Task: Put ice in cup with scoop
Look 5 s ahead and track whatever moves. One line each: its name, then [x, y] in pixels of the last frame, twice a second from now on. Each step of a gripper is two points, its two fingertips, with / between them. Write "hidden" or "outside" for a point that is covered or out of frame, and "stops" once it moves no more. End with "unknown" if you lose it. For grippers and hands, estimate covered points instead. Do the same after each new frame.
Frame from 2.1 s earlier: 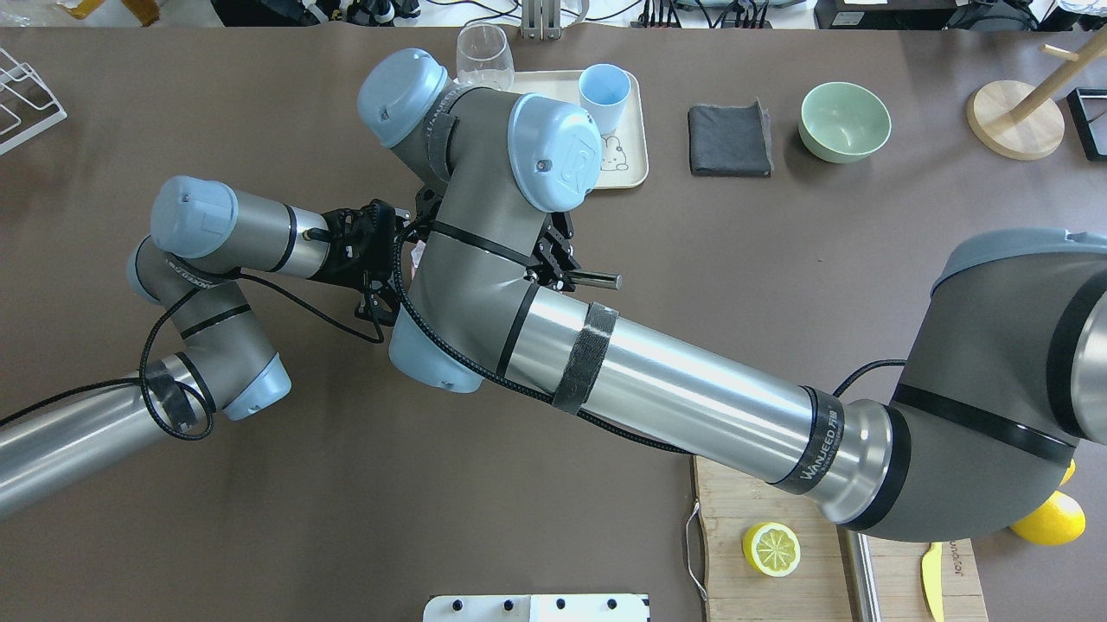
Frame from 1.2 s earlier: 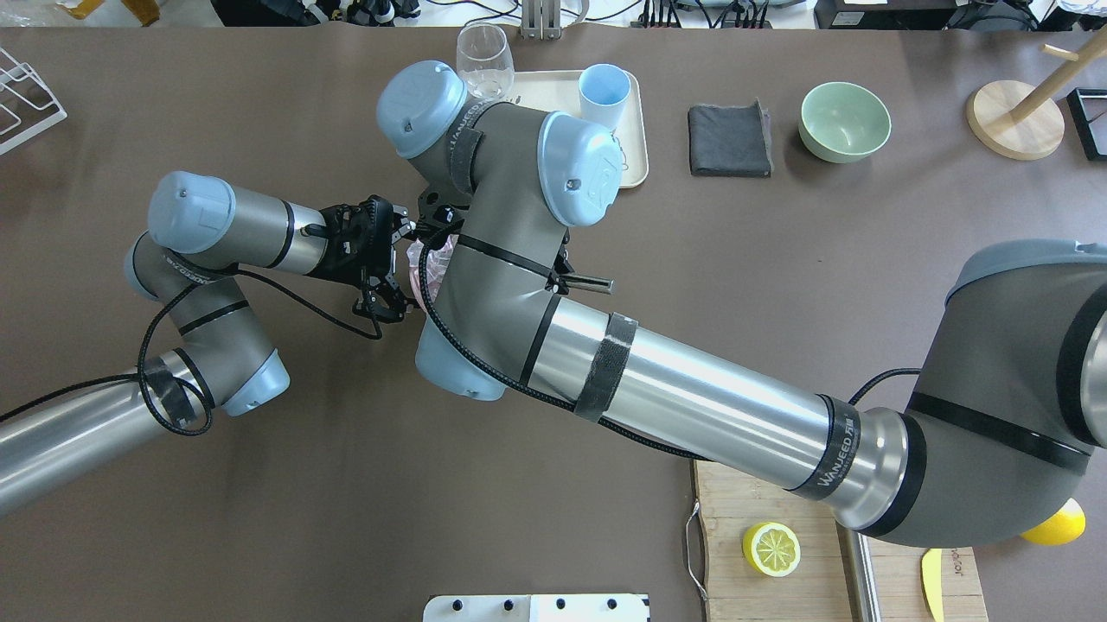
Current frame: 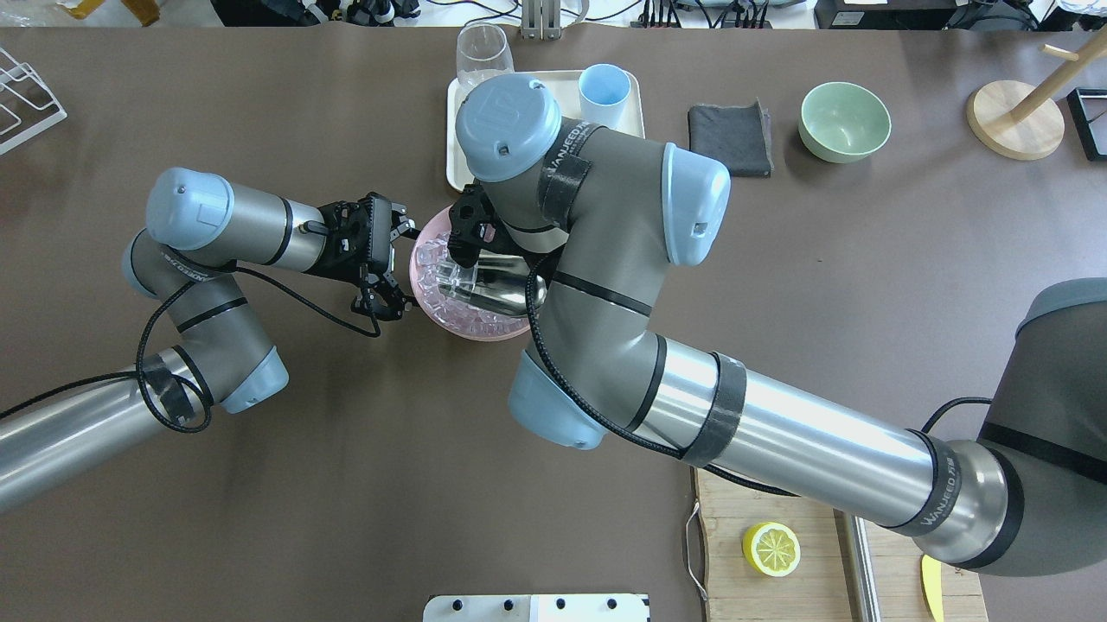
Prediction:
metal ice scoop: [512, 287] [532, 296] [577, 272] [729, 176] [881, 79] [873, 35] [867, 15] [866, 11] [804, 19] [728, 35] [699, 53]
robot's left gripper: [420, 246]/[416, 306] [419, 245]/[415, 305] [415, 239]/[411, 299] [395, 223]/[392, 282] [353, 195]/[353, 254] [315, 184]/[318, 240] [277, 183]/[282, 237] [229, 182]/[238, 231] [173, 187]/[191, 230] [112, 173]/[142, 213] [24, 158]/[67, 200]
robot's right gripper: [573, 308]/[576, 293] [603, 324]/[605, 308] [713, 273]/[717, 258] [874, 205]/[883, 195] [918, 154]/[929, 145] [894, 94]/[905, 83] [873, 65]/[885, 54] [874, 61]/[886, 51] [827, 75]/[838, 65] [763, 98]/[774, 89] [722, 122]/[732, 113]

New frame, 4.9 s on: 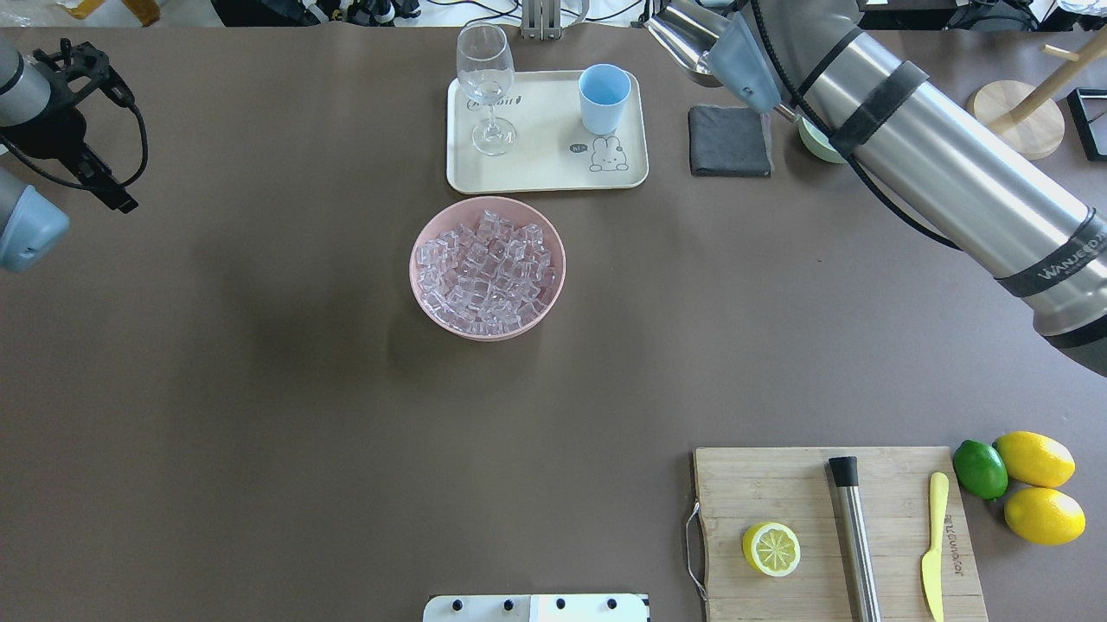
metal ice scoop: [702, 47] [668, 108] [674, 139] [680, 130] [683, 109] [686, 89] [687, 72] [685, 64] [680, 55] hidden hidden
robot's left gripper: [35, 157]/[77, 199] outside/[18, 200] outside/[3, 176] outside/[16, 170] outside/[14, 177] outside/[6, 192] outside/[5, 195] outside/[3, 201] stops
robot's right gripper: [725, 119]/[735, 110] [702, 156]/[712, 148] [714, 175]/[723, 167] [722, 164]/[732, 156] [737, 131]/[747, 123] [734, 112]/[744, 104] [727, 100]/[737, 91] [732, 83]/[742, 73] [727, 78]/[735, 66] [748, 76]/[754, 64] [752, 67]/[757, 55]

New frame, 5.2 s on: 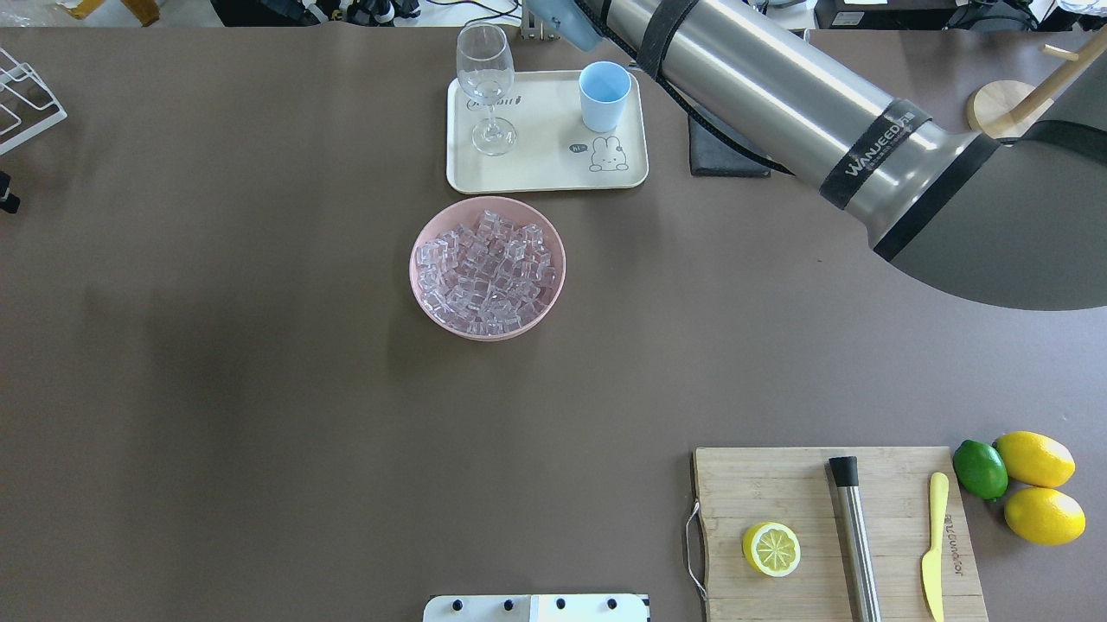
metal ice scoop: hidden hidden [678, 48] [714, 49] [808, 66] [883, 93] [1069, 110] [1099, 116] [1023, 145] [925, 180] [835, 214]
robot's left gripper: outside/[3, 206] outside/[3, 207] outside/[3, 207] outside/[5, 204] outside outside outside outside outside outside outside
robot's right gripper: [745, 65]/[750, 52] [738, 65]/[742, 52] [740, 62]/[744, 49] [748, 59]/[752, 45] [868, 89]/[873, 74] [1077, 154]/[1084, 140] outside outside [992, 215]/[1009, 215] [832, 275]/[848, 276] [800, 309]/[815, 309]

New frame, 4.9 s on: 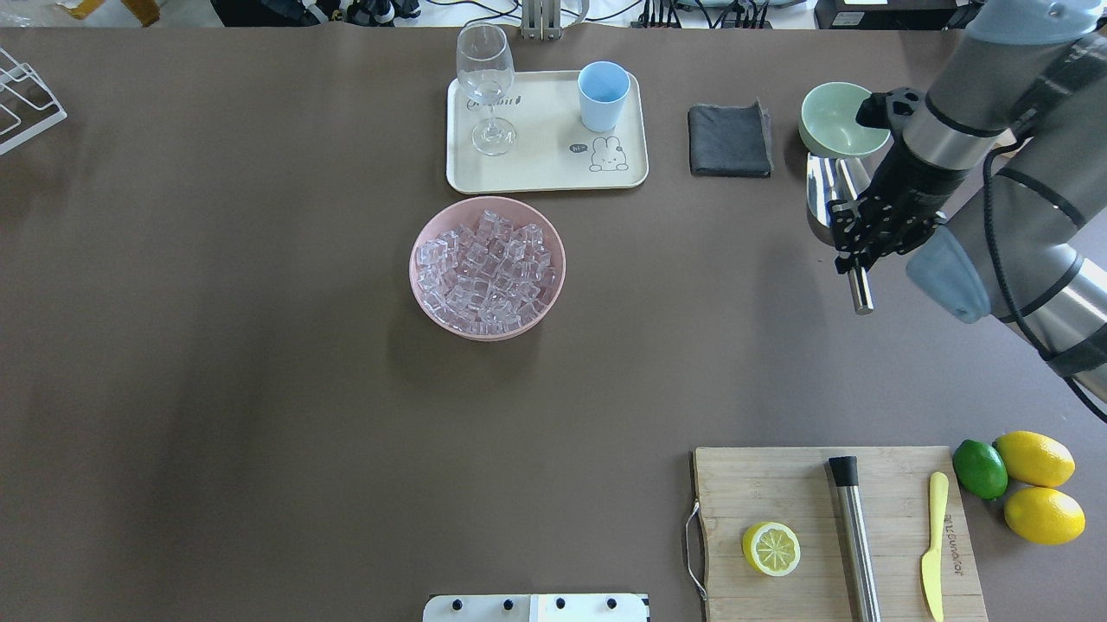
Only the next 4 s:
metal ice scoop: [837, 211] [815, 237] [794, 264] [790, 272] stops
robot's right gripper: [800, 308]/[816, 308] [794, 320]/[809, 320] [789, 326]/[804, 326] [772, 327]/[811, 325] [789, 298]/[853, 298] [903, 268]/[966, 267] outside outside outside

